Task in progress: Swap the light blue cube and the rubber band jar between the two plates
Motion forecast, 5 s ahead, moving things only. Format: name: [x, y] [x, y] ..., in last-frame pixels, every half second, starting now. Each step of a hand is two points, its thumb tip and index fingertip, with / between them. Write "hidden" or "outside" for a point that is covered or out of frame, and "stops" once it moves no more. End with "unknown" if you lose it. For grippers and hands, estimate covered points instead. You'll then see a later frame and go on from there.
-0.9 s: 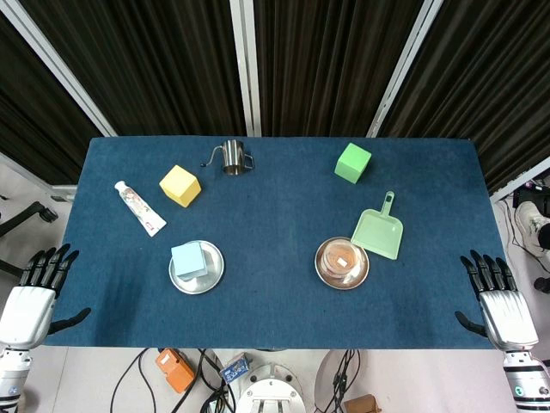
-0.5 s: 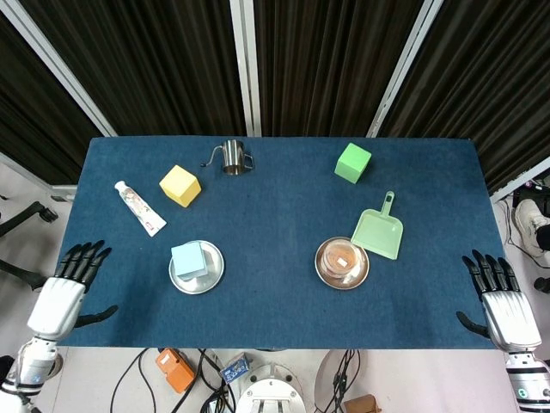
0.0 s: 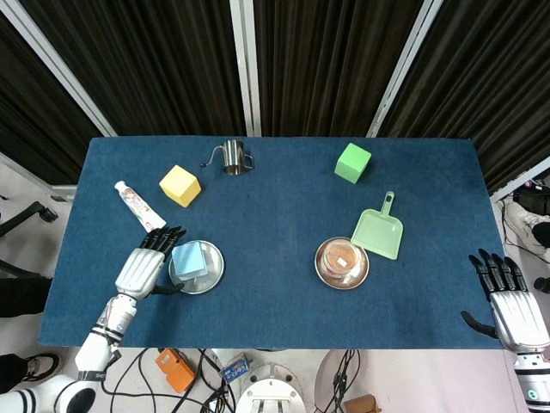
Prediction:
light blue cube: [189, 261] [197, 250] [248, 242] [258, 240] stops
rubber band jar: [340, 259] [340, 259] [340, 259] [340, 259] [340, 259] [339, 260] [323, 273] [285, 300] [282, 302] stops
left robot hand: [183, 285]/[185, 231] [195, 268]/[194, 231] [245, 261]/[250, 224] [253, 268]/[265, 219] [177, 280]/[180, 224] [134, 292]/[130, 233] [127, 291]/[121, 233] [124, 289]/[117, 230] [123, 288]/[115, 228] [122, 285]/[113, 226] [120, 285]/[110, 226]
right robot hand: [462, 312]/[470, 256] [465, 311]/[473, 255] [466, 309]/[475, 253] [455, 310]/[460, 254] [391, 289]/[377, 238] [337, 282]/[316, 239] [323, 292]/[305, 258] [288, 313]/[265, 279] [285, 292]/[261, 239] [270, 265]/[250, 213] [267, 258]/[251, 219]

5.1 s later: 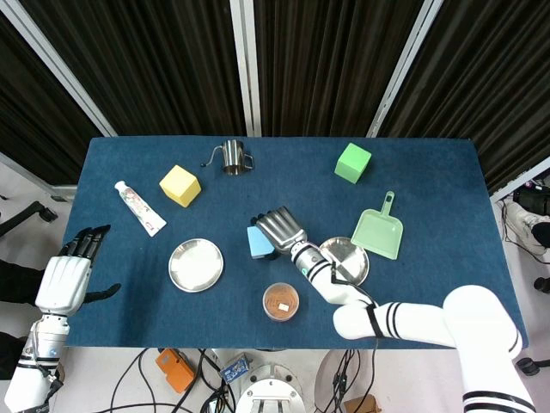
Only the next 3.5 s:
light blue cube: [262, 241] [323, 244] [346, 257] stops
rubber band jar: [281, 302] [281, 302] [281, 302] [281, 302] [281, 302] [281, 301] [235, 272] [193, 260]
left robot hand: [119, 286]/[109, 226] [128, 290]/[122, 231] [142, 298]/[141, 239] [210, 323]/[227, 268] [262, 332]/[290, 284] [268, 322]/[292, 282] [225, 294]/[245, 250] [189, 281]/[199, 238]
right robot hand: [267, 257]/[252, 221] [327, 264]/[311, 222] [348, 284]/[333, 231] [402, 296]/[407, 237] [455, 303]/[476, 244] [463, 303]/[486, 243] [460, 306]/[483, 245] [458, 308]/[480, 247]

